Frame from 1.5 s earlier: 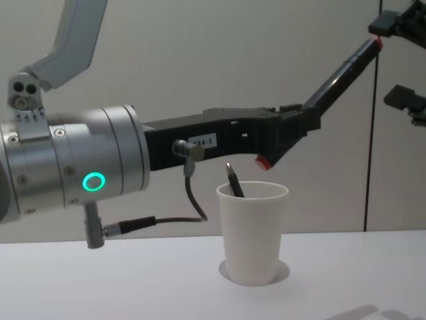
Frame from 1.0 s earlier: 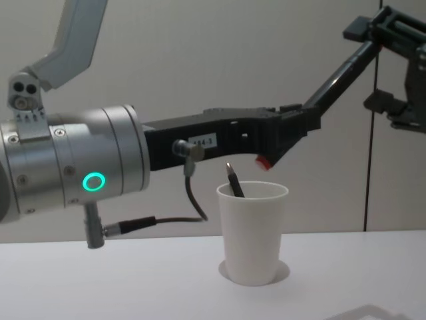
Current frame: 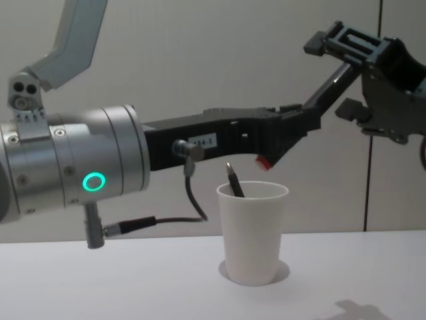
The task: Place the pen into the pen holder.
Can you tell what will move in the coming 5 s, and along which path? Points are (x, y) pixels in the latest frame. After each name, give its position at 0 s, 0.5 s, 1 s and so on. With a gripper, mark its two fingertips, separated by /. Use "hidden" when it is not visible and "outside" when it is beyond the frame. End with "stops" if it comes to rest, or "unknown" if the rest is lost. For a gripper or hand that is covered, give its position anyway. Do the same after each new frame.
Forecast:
black marker with red ends: (320, 103) (320, 103) (320, 103) (320, 103) (320, 103) (320, 103) (320, 103) (320, 102) (321, 100) (325, 99) (329, 98)
left gripper: (315, 118)/(296, 113) (315, 118)/(296, 113) (315, 118)/(296, 113) (315, 118)/(296, 113) (315, 118)/(296, 113) (315, 118)/(296, 113) (315, 118)/(296, 113) (320, 118)/(293, 113) (326, 118)/(290, 113) (333, 119)/(283, 113) (340, 120)/(277, 113)
right gripper: (310, 46)/(341, 110) (311, 42)/(343, 108) (313, 38)/(344, 106) (314, 35)/(346, 103) (318, 42)/(346, 98) (322, 50)/(345, 94) (326, 57)/(345, 89) (330, 61)/(346, 85) (333, 64)/(347, 82) (336, 63)/(350, 81) (340, 62)/(353, 80)

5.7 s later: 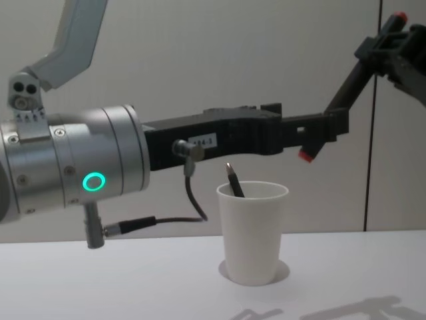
black marker with red ends: (353, 86) (349, 73) (329, 74) (313, 82) (298, 93) (281, 112) (265, 136) (256, 175) (240, 213) stops
right gripper: (360, 49)/(372, 64) (353, 38)/(365, 47) (330, 42)/(344, 46) (312, 53)/(327, 55) (295, 65)/(310, 66) (277, 85)/(293, 85) (262, 112)/(278, 111) (248, 135)/(264, 133) (230, 137)/(293, 134) (238, 124)/(292, 118) (274, 113)/(331, 113)

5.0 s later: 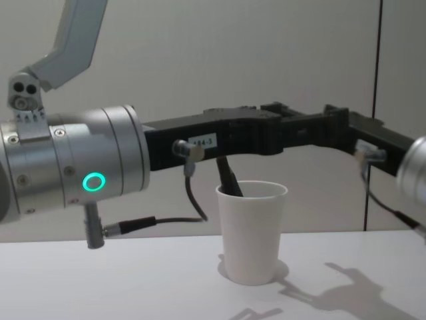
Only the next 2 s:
left gripper: (343, 121)/(274, 113) (338, 123)/(270, 115) (310, 137)/(244, 126) (270, 151)/(204, 134) (230, 164)/(163, 142)
right gripper: (274, 113)/(331, 113) (320, 122)/(378, 122) (333, 136)/(392, 133) (349, 154)/(407, 149) (364, 173)/(423, 165)

